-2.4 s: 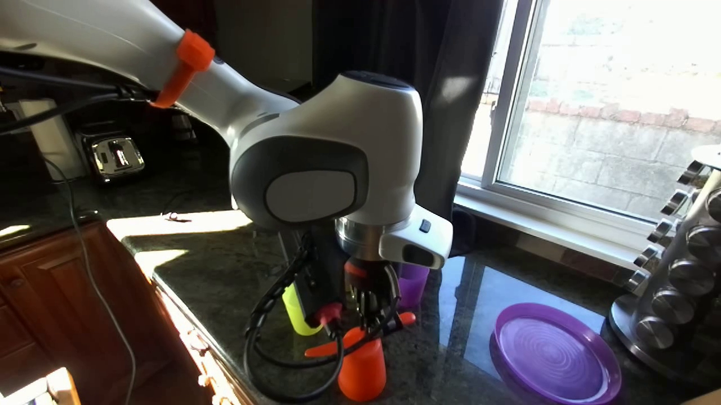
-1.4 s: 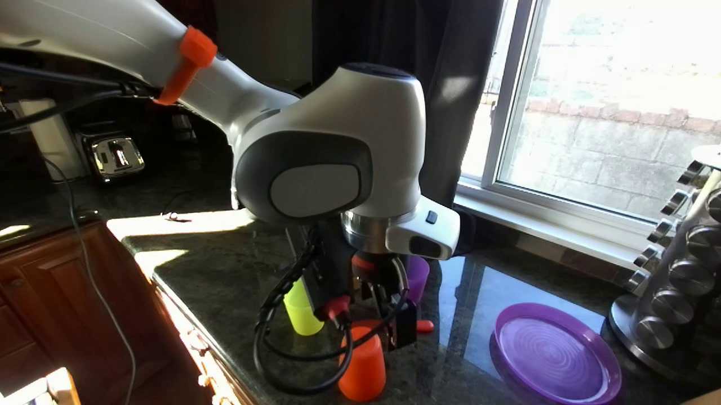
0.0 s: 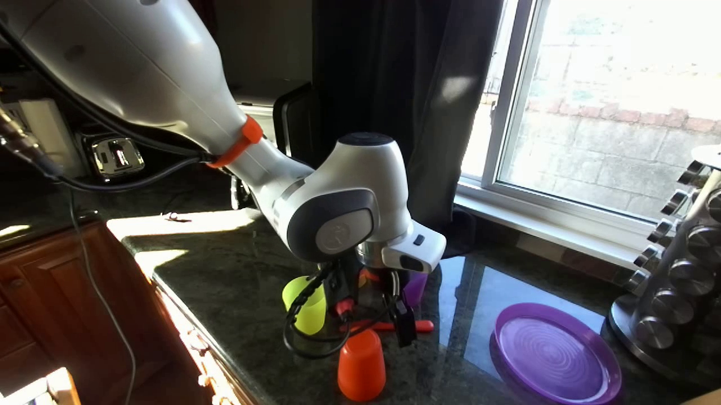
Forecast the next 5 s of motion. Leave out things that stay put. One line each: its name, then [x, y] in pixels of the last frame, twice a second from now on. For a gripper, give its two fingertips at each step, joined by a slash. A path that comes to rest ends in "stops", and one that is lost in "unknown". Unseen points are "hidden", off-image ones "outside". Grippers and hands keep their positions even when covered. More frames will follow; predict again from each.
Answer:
orange plastic knife: [386, 326] [392, 329] [397, 331] [401, 333] stops
gripper: [405, 343]/[389, 307] [405, 336]/[399, 322] [415, 326]/[413, 323] [428, 332]/[428, 331] [426, 347]/[416, 324] [417, 351]/[401, 313] [409, 341]/[401, 324] [415, 334]/[415, 333] [434, 344]/[430, 334] [429, 347]/[414, 315] [420, 347]/[411, 328]

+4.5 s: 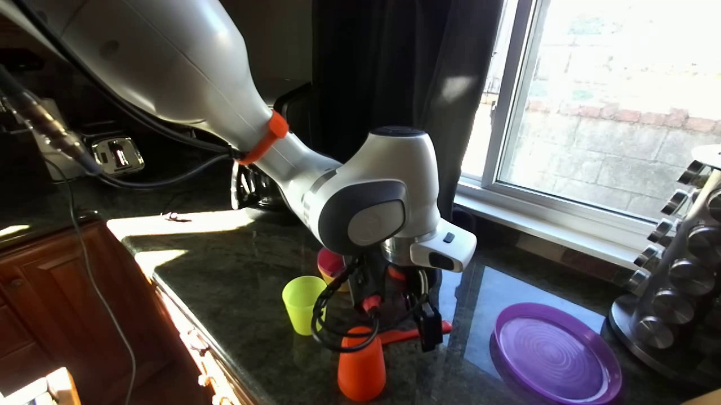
orange plastic knife: [406, 334] [406, 334] [407, 335] [408, 337] [412, 337] [422, 332] [433, 318] [413, 313] [380, 318] [351, 327] [348, 330]
gripper: [428, 347]/[413, 315] [419, 347]/[412, 329] [419, 350]/[409, 327] [415, 341]/[411, 334] [415, 341]/[412, 335] [431, 337]/[428, 330] [444, 321]/[441, 314] [422, 317]/[419, 309] [380, 329]/[379, 321] [354, 335]/[353, 327] [356, 336]/[355, 327]

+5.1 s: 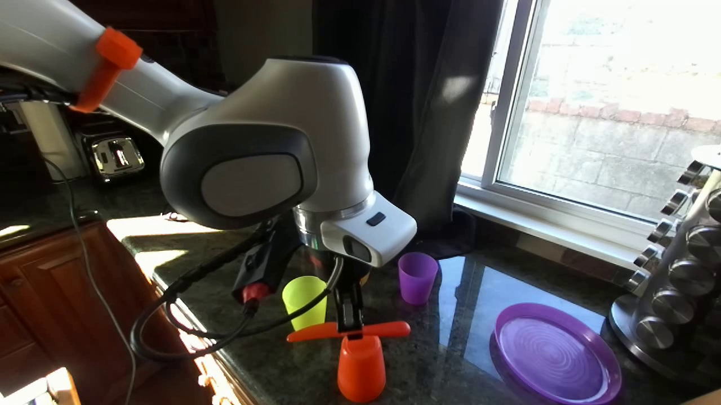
gripper: [356, 336]/[355, 328] [363, 335]/[363, 327] [366, 339]/[365, 331] [364, 340]/[363, 332] [363, 340]/[362, 332] [363, 342]/[363, 333] [363, 342]/[363, 334] [367, 346]/[365, 324] [372, 354]/[366, 306] [390, 365]/[366, 312] [398, 361]/[355, 309]

